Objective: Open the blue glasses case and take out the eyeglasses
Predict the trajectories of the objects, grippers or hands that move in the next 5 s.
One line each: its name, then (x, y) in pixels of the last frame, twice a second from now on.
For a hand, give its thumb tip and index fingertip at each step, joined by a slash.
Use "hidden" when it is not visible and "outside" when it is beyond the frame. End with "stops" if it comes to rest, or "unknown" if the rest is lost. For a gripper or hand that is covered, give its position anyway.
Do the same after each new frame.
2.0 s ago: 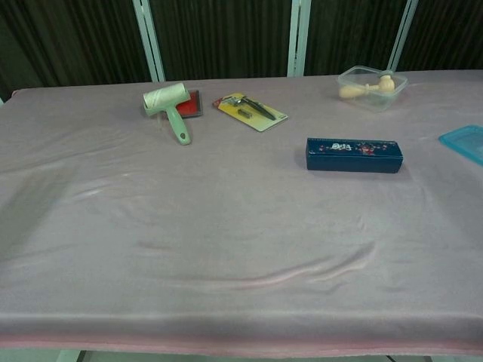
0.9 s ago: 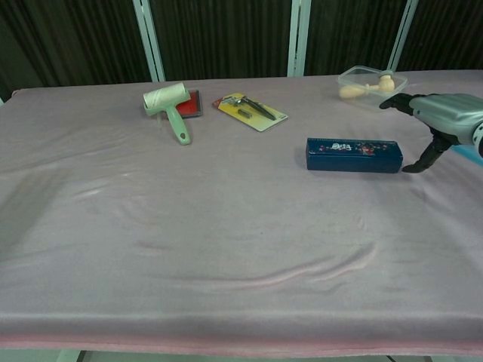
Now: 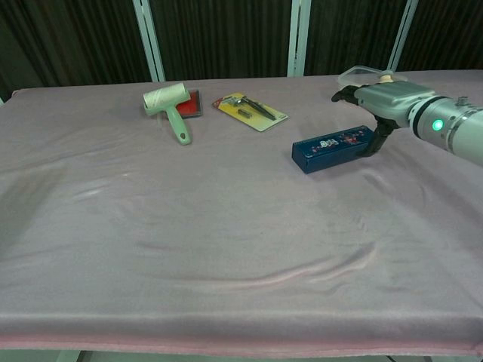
five-fingered robot hand: (357, 154)/(333, 100) (344, 144)/(324, 121) (350, 149)/(330, 127) (346, 152)/(329, 134) (346, 149)/(331, 135) (349, 146)/(335, 136) (342, 136)/(335, 133) (334, 129)/(329, 126) (324, 124)/(316, 111) (328, 127)/(313, 116) (340, 143)/(322, 135)

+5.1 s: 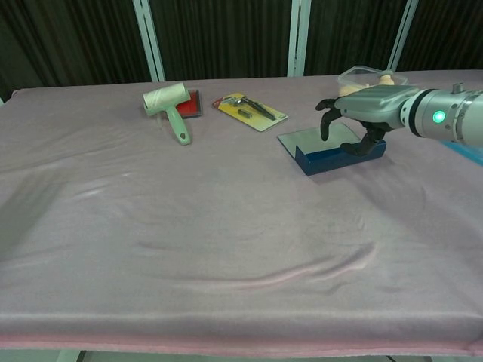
blue glasses case: (333, 147) (330, 148) (310, 160) (336, 179) (368, 185) (374, 173) (363, 159) stops
thin-framed eyeglasses: hidden hidden hidden (353, 171) (371, 168) (363, 156) (351, 144) stops
five-fingered robot hand: (342, 146)/(325, 140) (319, 165)/(304, 154) (325, 180)/(305, 170) (404, 201)/(375, 191) (446, 186)/(419, 180) (412, 163)/(392, 160) (382, 139)/(365, 132) (381, 124)/(364, 105) (357, 136)/(348, 124) (356, 135)/(351, 129) (355, 136)/(351, 130)

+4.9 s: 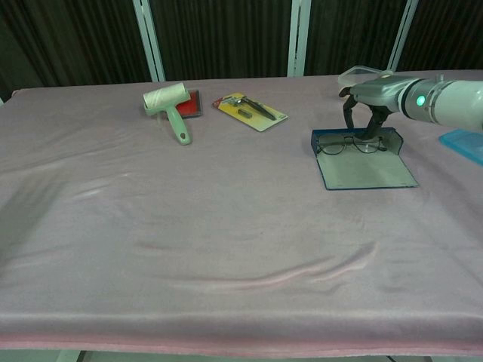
blue glasses case: (363, 158) (364, 160) (361, 150) (360, 148) (362, 148) (373, 137) (390, 136) (392, 141) stops
thin-framed eyeglasses: (350, 143) (351, 144) (351, 132) (353, 135) (361, 157) (377, 183) stops
five-fingered robot hand: (355, 136)/(351, 130) (355, 137)/(352, 130) (355, 124)/(352, 118) (355, 120)/(351, 112) (356, 118)/(352, 110) (371, 110)/(365, 97) (390, 117)/(374, 90) (380, 140)/(358, 113) (389, 168)/(378, 155) (381, 179)/(375, 173) (375, 180)/(373, 177)

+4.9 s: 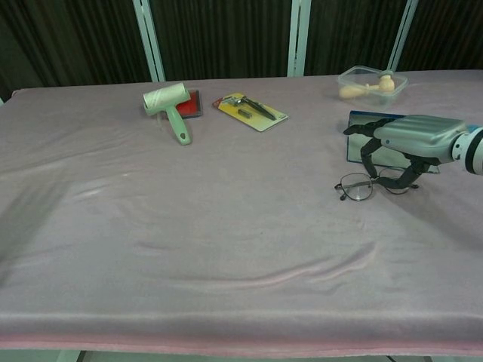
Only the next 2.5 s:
thin-framed eyeglasses: (376, 184) (355, 181) (266, 171) (227, 173) stops
five-fingered robot hand: (376, 180)/(374, 177) (354, 177)/(353, 176) (266, 167)/(264, 166) (228, 166)/(218, 152) (248, 155)/(220, 110) outside

